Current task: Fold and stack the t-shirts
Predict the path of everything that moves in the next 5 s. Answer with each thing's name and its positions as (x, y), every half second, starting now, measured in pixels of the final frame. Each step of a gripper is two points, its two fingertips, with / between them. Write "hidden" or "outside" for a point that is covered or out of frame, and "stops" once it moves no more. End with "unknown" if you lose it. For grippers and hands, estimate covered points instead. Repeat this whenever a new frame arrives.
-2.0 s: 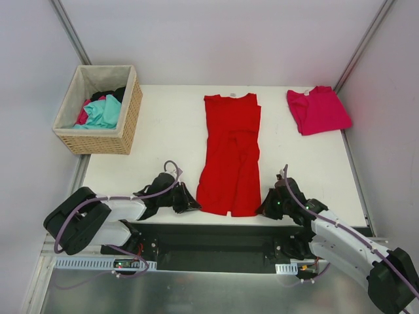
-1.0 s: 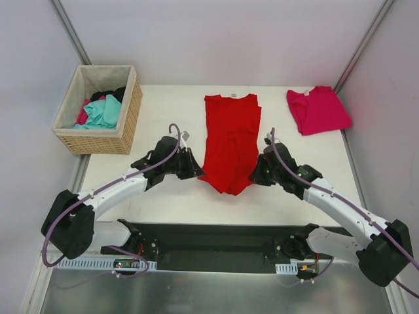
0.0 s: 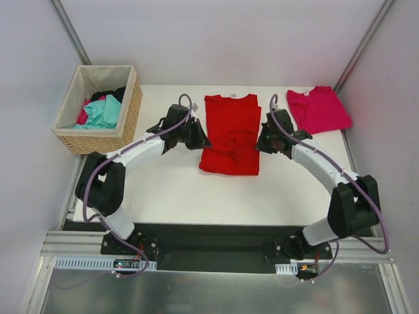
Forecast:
robot's left gripper: (212, 145)/(212, 145) (210, 133)/(210, 133) (213, 122)/(213, 122) (206, 129)/(220, 122) (210, 123)/(225, 118) (210, 158)/(225, 152) (212, 154)/(227, 148) (209, 153)/(224, 147) (194, 146)/(213, 141) (179, 154)/(199, 154) (187, 148)/(206, 150)
robot's right gripper: (256, 147)/(256, 147) (257, 133)/(257, 133) (254, 131)/(254, 131) (247, 123)/(263, 130) (240, 120)/(258, 124) (239, 154)/(256, 157) (241, 146)/(258, 149) (238, 145)/(255, 149) (249, 150)/(267, 152) (256, 156)/(274, 156) (254, 152)/(273, 152)

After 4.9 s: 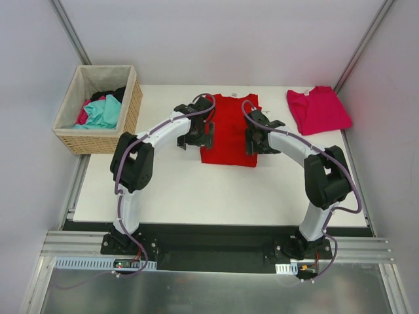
red t-shirt: (230, 131) (230, 131) (232, 133) (229, 143) (222, 159) (221, 166) (223, 169) stops
robot's left gripper: (187, 148)/(206, 149) (183, 153)/(203, 155) (182, 155)/(202, 157) (182, 172)/(202, 174) (177, 197)/(198, 200) (172, 203)/(193, 204) (178, 176)/(202, 178) (180, 185)/(198, 180) (192, 194)/(203, 186) (193, 198)/(203, 190) (191, 207)/(201, 198)
robot's right gripper: (254, 153)/(273, 152) (253, 155)/(271, 154) (253, 159)/(271, 157) (252, 172)/(270, 168) (250, 186)/(268, 180) (250, 197)/(269, 191) (247, 182)/(268, 176) (251, 172)/(271, 173) (245, 177)/(260, 182) (250, 180)/(262, 188) (252, 195)/(264, 204)

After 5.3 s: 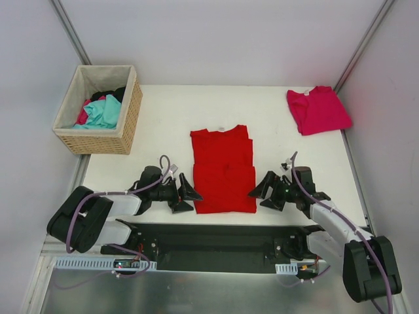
red t-shirt: (224, 171) (223, 171) (223, 171) (223, 171) (223, 171) (224, 169) (225, 165) (224, 156) (223, 149) (224, 144) (224, 138)
robot's left gripper: (193, 208)/(202, 199) (193, 209)/(201, 201) (195, 209)/(197, 207) (195, 209)/(198, 207) (196, 209)/(198, 207) (196, 209)/(196, 209) (198, 192)/(198, 192) (200, 183)/(200, 183) (192, 165)/(192, 165) (198, 146)/(198, 146) (199, 131)/(199, 131)
robot's right gripper: (248, 195)/(260, 204) (236, 195)/(248, 203) (241, 196)/(253, 204) (243, 200)/(255, 207) (244, 206)/(251, 210) (248, 211)/(248, 211) (248, 203)/(248, 203) (243, 182)/(243, 182) (251, 168)/(251, 168) (252, 146)/(252, 146) (250, 133)/(250, 133)

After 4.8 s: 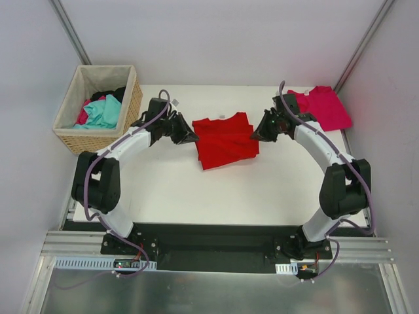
red t-shirt: (225, 141) (223, 134) (224, 125) (224, 124) (223, 122) (223, 122) (223, 123) (217, 146) (215, 161) (214, 171) (213, 177)
robot's left gripper: (199, 138)/(199, 138) (197, 121)/(197, 121) (195, 118)/(195, 118) (187, 114)/(199, 103) (204, 109)/(217, 101) (206, 126)/(219, 117) (208, 126)/(219, 117) (202, 149)/(213, 140) (192, 183)/(205, 176) (189, 158)/(205, 153) (174, 174)/(191, 168)
robot's right gripper: (252, 137)/(252, 137) (247, 126)/(247, 126) (245, 114)/(245, 114) (238, 107)/(250, 116) (230, 96)/(245, 101) (229, 110)/(243, 116) (226, 119)/(240, 126) (221, 147)/(236, 153) (213, 181)/(229, 184) (214, 161)/(234, 161) (232, 166)/(252, 165)

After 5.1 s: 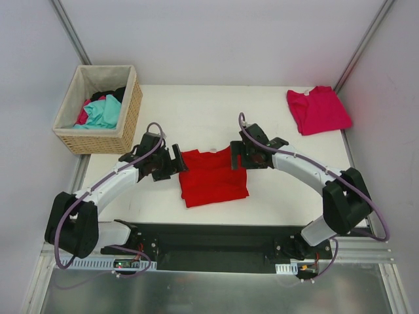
red t-shirt: (213, 177) (213, 177) (213, 177) (213, 177) (213, 177) (213, 177) (214, 175) (216, 170) (220, 163) (220, 158) (219, 156)
robot's left gripper: (171, 176)/(188, 170) (174, 174)/(181, 171) (176, 174)/(183, 171) (179, 173)/(184, 170) (180, 172)/(185, 170) (184, 170)/(186, 169) (188, 165)/(188, 165) (193, 153)/(193, 153) (193, 151)/(193, 151) (194, 145)/(194, 145) (193, 146)/(193, 146)
robot's right gripper: (232, 167)/(252, 166) (232, 165)/(245, 165) (232, 165)/(243, 165) (233, 165)/(239, 165) (235, 166)/(238, 166) (238, 169)/(238, 169) (238, 168)/(238, 168) (242, 157)/(242, 157) (247, 147)/(247, 147) (248, 143)/(248, 143) (249, 142)/(249, 142)

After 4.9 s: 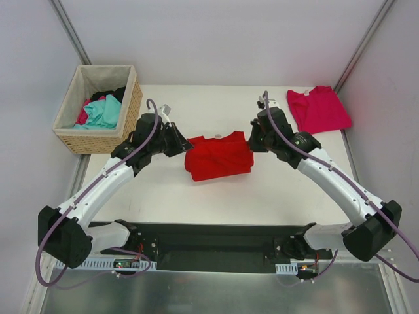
robot's left gripper: (193, 146)/(193, 146) (194, 145)/(194, 145) (195, 142)/(195, 142) (194, 133)/(194, 133) (191, 131)/(191, 131) (186, 111)/(201, 103) (203, 138)/(217, 130) (208, 142)/(221, 134) (208, 146)/(221, 138) (207, 149)/(219, 141) (207, 149)/(219, 142)
robot's right gripper: (249, 142)/(249, 142) (250, 142)/(250, 142) (246, 141)/(246, 141) (243, 124)/(243, 124) (230, 123)/(245, 124) (227, 106)/(248, 107) (225, 123)/(244, 123) (225, 121)/(243, 122) (219, 122)/(236, 124) (213, 123)/(229, 127) (219, 125)/(234, 131)

